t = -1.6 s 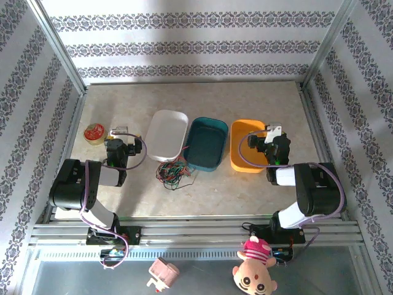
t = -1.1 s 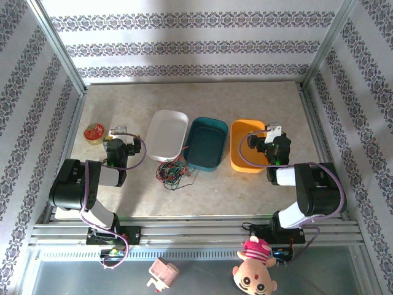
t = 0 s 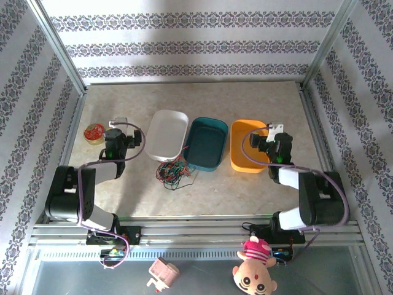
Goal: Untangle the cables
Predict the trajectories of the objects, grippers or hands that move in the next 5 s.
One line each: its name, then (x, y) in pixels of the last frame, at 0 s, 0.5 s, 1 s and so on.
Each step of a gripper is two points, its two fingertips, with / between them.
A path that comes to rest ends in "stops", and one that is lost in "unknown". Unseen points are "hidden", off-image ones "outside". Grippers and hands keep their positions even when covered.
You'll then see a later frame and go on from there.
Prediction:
red cable: (176, 168) (176, 168) (176, 168) (176, 168) (177, 168) (181, 162) (195, 145) (247, 128) (259, 123) (258, 122) (252, 128)
red cable: (173, 168) (173, 168) (173, 168) (173, 168) (173, 168) (174, 169) (175, 170) (176, 170) (177, 171) (179, 171) (181, 171)
red cable: (171, 171) (171, 171) (171, 171) (171, 171) (171, 171) (174, 171) (175, 171) (177, 172) (178, 173) (181, 174) (182, 174)
green cable: (174, 174) (174, 174) (174, 174) (174, 174) (174, 174) (174, 176) (174, 176) (176, 177) (178, 177) (180, 177) (181, 178)
black cable: (175, 176) (175, 176) (175, 176) (175, 176) (175, 176) (175, 179) (176, 179) (177, 180) (179, 181) stops
robot's left gripper: (114, 130)/(135, 130) (127, 129)/(149, 130) (144, 155)/(164, 157) (153, 167)/(173, 171) (154, 168)/(173, 171) (160, 174)/(170, 175) (166, 174)/(170, 174) (169, 175)/(172, 176) (172, 175)/(175, 176) stops
robot's right gripper: (255, 132)/(275, 132) (222, 138)/(240, 135) (182, 160)/(190, 155) (183, 159)/(188, 156) (184, 159)/(184, 159) (184, 149)/(184, 149) (206, 128)/(206, 128) (267, 102)/(267, 102) (283, 94)/(283, 94) (290, 77)/(290, 77) (261, 125)/(261, 125)

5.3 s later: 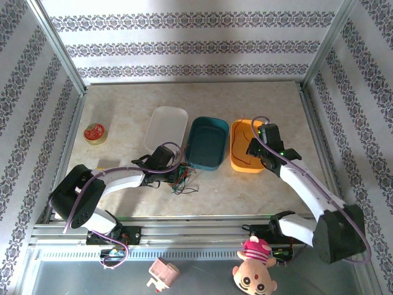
teal plastic tray: (207, 143) (207, 143) (207, 143) (207, 143) (206, 141) (205, 128) stops
red cable: (242, 140) (245, 144) (246, 144) stops
red cable: (181, 171) (181, 171) (181, 171) (181, 171) (181, 171) (181, 171) (182, 171) (183, 170) (193, 162) (207, 155) (219, 151)
red cable: (182, 174) (182, 174) (182, 174) (182, 174) (182, 174) (182, 174) (182, 174) (182, 174) (185, 172) (191, 170) (196, 170)
green cable: (181, 178) (181, 178) (181, 178) (181, 178) (181, 178) (181, 178) (181, 178) (181, 178) (182, 177) (188, 174) (194, 171)
black cable: (182, 181) (182, 181) (182, 181) (182, 181) (182, 181) (182, 181) (182, 181) (182, 181) (183, 181) (188, 178) (194, 175)
robot's left gripper: (174, 175)/(176, 175) (174, 175)/(176, 175) (174, 175)/(177, 176) (174, 175)/(176, 176) (174, 175)/(176, 176) (174, 175)/(177, 176) (174, 175)/(177, 176) (175, 175)/(177, 176) (175, 174)/(180, 176) (182, 173)/(185, 173) (184, 169)/(189, 171)
robot's right gripper: (255, 145)/(255, 145) (251, 149)/(261, 153) (220, 146)/(232, 146) (190, 166)/(200, 161) (200, 173)/(209, 169) (197, 157)/(207, 155) (192, 159)/(201, 158) (195, 156)/(195, 156) (216, 130)/(216, 130) (253, 121)/(253, 121) (274, 114)/(274, 114)

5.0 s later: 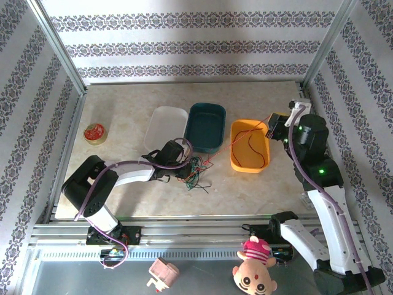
red cable: (219, 151) (235, 141) (254, 121) (267, 106) (280, 91) (271, 108) (258, 133) (250, 147) stops
red cable: (196, 170) (196, 167) (196, 167) (199, 166) (203, 165) stops
robot's right gripper: (274, 114)/(274, 114) (303, 93)/(303, 93) (326, 62)/(326, 62) (345, 24)/(345, 24) (353, 3)/(353, 3) (341, 11)/(341, 11) (292, 80)/(292, 80) (251, 125)/(251, 125) (230, 128)/(230, 128) (255, 112)/(255, 112) (251, 134)/(251, 134)

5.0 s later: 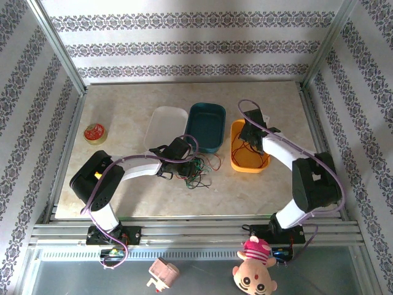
red cable: (203, 165) (203, 165) (203, 165) (202, 162) (201, 158) (228, 129) (282, 112) (246, 135) (241, 137) (268, 121) (271, 129)
robot's right gripper: (251, 135)/(251, 135) (247, 126)/(258, 131) (203, 156)/(211, 155) (204, 163)/(210, 163) (210, 149)/(210, 149) (249, 110)/(249, 110) (286, 93)/(286, 93) (266, 125)/(266, 125) (262, 136)/(262, 136) (290, 102)/(290, 102) (274, 118)/(274, 118)

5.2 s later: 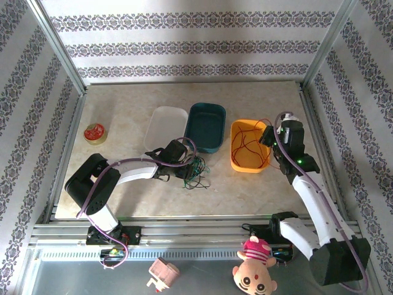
red cable: (263, 140) (257, 152) (255, 147) (254, 140) (253, 142) stops
green cable: (195, 170) (195, 170) (195, 170) (195, 170) (195, 170) (195, 170) (195, 170) (198, 177) (200, 181) stops
black cable: (195, 174) (195, 174) (195, 174) (195, 174) (195, 174) (195, 174) (195, 174) (199, 179) (201, 183) stops
robot's left gripper: (178, 169)/(188, 172) (178, 169)/(188, 172) (178, 169)/(189, 172) (178, 168)/(189, 172) (178, 169)/(189, 172) (178, 168)/(189, 173) (179, 169)/(189, 173) (183, 170)/(194, 176) (179, 171)/(193, 180) (159, 177)/(177, 181) (171, 177)/(188, 182)
robot's right gripper: (268, 129)/(268, 129) (257, 144)/(257, 144) (253, 132)/(253, 132) (262, 105)/(262, 105) (261, 116)/(261, 116) (250, 137)/(254, 142) (251, 132)/(259, 137) (204, 171)/(212, 166) (202, 177)/(210, 171) (193, 179)/(201, 172) (206, 173)/(215, 167)

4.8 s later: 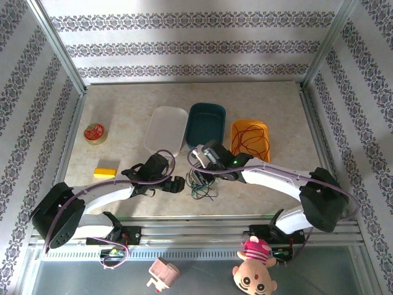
green cable: (201, 182) (201, 180) (202, 177) (206, 169) (221, 162) (219, 163) (217, 168) (217, 165) (221, 159) (229, 152) (253, 139)
black cable: (200, 183) (200, 181) (200, 179) (202, 174) (206, 173) (207, 173) (208, 175) (207, 171) (206, 167) (209, 166) (212, 165)
robot's left gripper: (164, 180)/(182, 184) (181, 171)/(196, 176) (185, 172)/(193, 175) (190, 171)/(190, 171) (190, 172)/(190, 172) (190, 171)/(190, 171) (190, 170)/(200, 178) (199, 179)/(205, 186) (200, 178)/(200, 178) (197, 177)/(197, 177) (196, 173)/(196, 173)
robot's right gripper: (195, 176)/(203, 169) (210, 176)/(216, 173) (216, 177)/(216, 177) (229, 155)/(230, 155) (265, 138)/(265, 138) (267, 132)/(267, 132) (233, 146)/(233, 146) (236, 145)/(236, 145) (243, 144)/(243, 144) (264, 125)/(264, 125) (281, 117)/(281, 117)

